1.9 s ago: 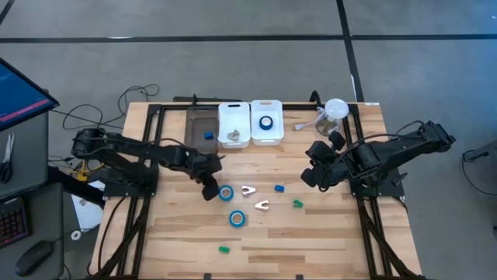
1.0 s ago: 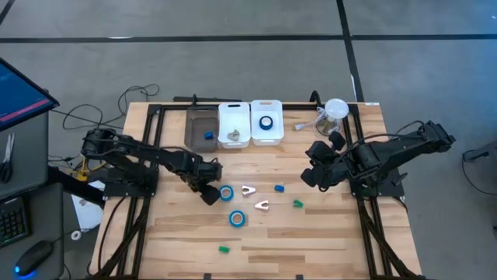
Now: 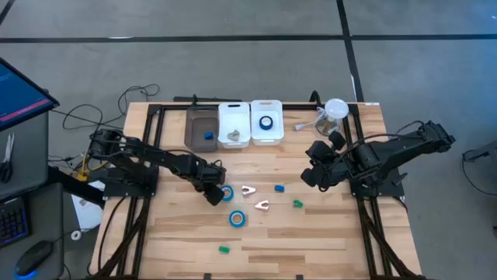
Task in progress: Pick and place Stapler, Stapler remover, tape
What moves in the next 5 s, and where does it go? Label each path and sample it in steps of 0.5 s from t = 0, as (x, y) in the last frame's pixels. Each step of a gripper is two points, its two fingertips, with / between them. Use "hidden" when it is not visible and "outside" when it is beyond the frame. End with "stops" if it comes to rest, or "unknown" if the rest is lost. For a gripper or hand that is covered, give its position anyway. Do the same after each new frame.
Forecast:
robot's left gripper: (207, 192)/(211, 196) (211, 189)/(212, 190) (211, 183)/(213, 185) (211, 159)/(213, 161) (201, 132)/(203, 134) (196, 129)/(198, 130) (195, 134)/(201, 137) (200, 132)/(204, 135) (211, 150)/(211, 151) (216, 168)/(216, 168) (221, 183)/(221, 184)

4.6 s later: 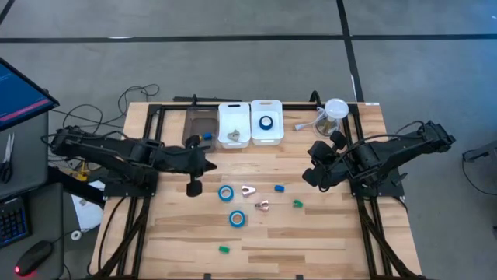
blue tape roll: (226, 193) (226, 193) (226, 193) (226, 193) (226, 193) (227, 192) (228, 191) (236, 161) (244, 132) stops
robot's left gripper: (217, 168)/(217, 168) (222, 184)/(222, 186) (225, 181)/(224, 189) (228, 184)/(226, 192) (229, 186)/(227, 193) (230, 185)/(229, 192) (231, 186)/(231, 187) (242, 147)/(242, 147) (247, 126)/(247, 127) stops
robot's right gripper: (308, 152)/(308, 152) (308, 152)/(308, 152) (308, 152)/(308, 152) (308, 152)/(308, 152) (308, 152)/(308, 152) (308, 153)/(308, 153) (308, 153)/(308, 153) (295, 157)/(295, 157) (274, 150)/(274, 150) (257, 151)/(257, 148) (247, 147)/(250, 136)

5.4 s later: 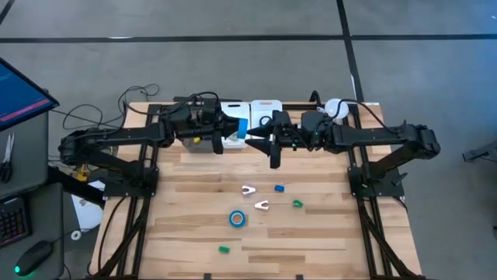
blue tape roll: (242, 128) (243, 129) (243, 131) (244, 131) (244, 129) (244, 129) (244, 129) (243, 128) (245, 126) (258, 121) (265, 118)
robot's left gripper: (247, 124)/(247, 125) (247, 124)/(247, 125) (247, 124)/(248, 125) (247, 124)/(247, 125) (247, 123)/(247, 123) (247, 123)/(247, 123) (247, 123)/(247, 123) (247, 122)/(247, 123) (245, 117)/(246, 122) (238, 121)/(240, 127) (217, 116)/(217, 122)
robot's right gripper: (245, 143)/(246, 135) (245, 139)/(246, 132) (247, 139)/(249, 132) (249, 147)/(250, 139) (253, 141)/(255, 132) (249, 138)/(251, 129) (244, 136)/(245, 127) (244, 129)/(245, 127) (245, 128)/(245, 127) (257, 125)/(257, 125) (262, 117)/(263, 116)

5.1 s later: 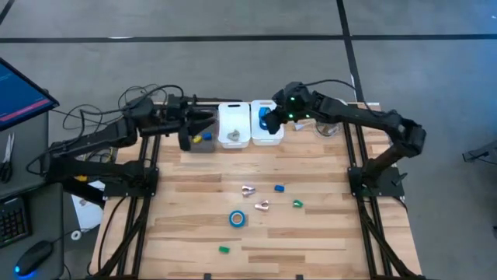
blue tape roll: (265, 117) (266, 124) (267, 124) (267, 132) (266, 137) stops
robot's right gripper: (262, 118)/(262, 118) (263, 127)/(264, 127) (267, 131)/(268, 130) (255, 130)/(261, 126) (245, 126)/(246, 119) (272, 142)/(273, 135) (294, 162)/(296, 156) (302, 180)/(304, 172) (301, 193)/(303, 181) (303, 202)/(305, 194) (300, 209)/(302, 199)

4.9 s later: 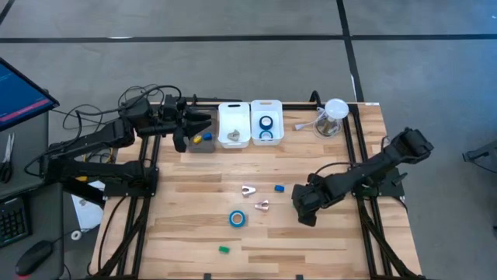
small green stapler: hidden hidden hidden (285, 183) (272, 153) (263, 145) (241, 140) (219, 134) (209, 133) (207, 136) (201, 145)
robot's left gripper: (211, 117)/(212, 123) (211, 117)/(212, 123) (211, 117)/(212, 123) (211, 117)/(212, 123) (211, 117)/(212, 123) (211, 117)/(212, 123) (206, 116)/(206, 121) (199, 115)/(198, 121) stops
robot's right gripper: (301, 208)/(303, 199) (299, 210)/(301, 202) (297, 205)/(298, 203) (286, 187)/(287, 185) (274, 155)/(275, 152) (264, 150)/(265, 148) (237, 136)/(238, 134) (216, 133)/(216, 131) (209, 139)/(210, 137) (209, 140)/(210, 138) (206, 139)/(209, 133)

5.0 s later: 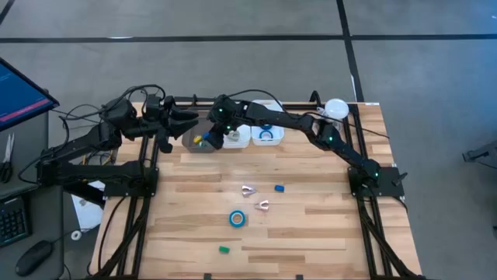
robot's left gripper: (199, 116)/(198, 121) (198, 119)/(198, 124) (198, 119)/(198, 125) (198, 121)/(198, 126) (198, 121)/(198, 127) (198, 121)/(198, 127) (208, 128)/(208, 134) (228, 145)/(228, 152) (229, 141)/(229, 148) (243, 155)/(243, 160) (244, 168)/(244, 173)
robot's right gripper: (206, 139)/(209, 133) (219, 141)/(220, 136) (220, 144)/(221, 142) (219, 141)/(219, 141) (231, 133)/(231, 133) (251, 131)/(251, 131) (280, 139)/(280, 139) (293, 153)/(293, 153) (290, 155)/(290, 155) (292, 154)/(292, 154) (295, 146)/(295, 146)

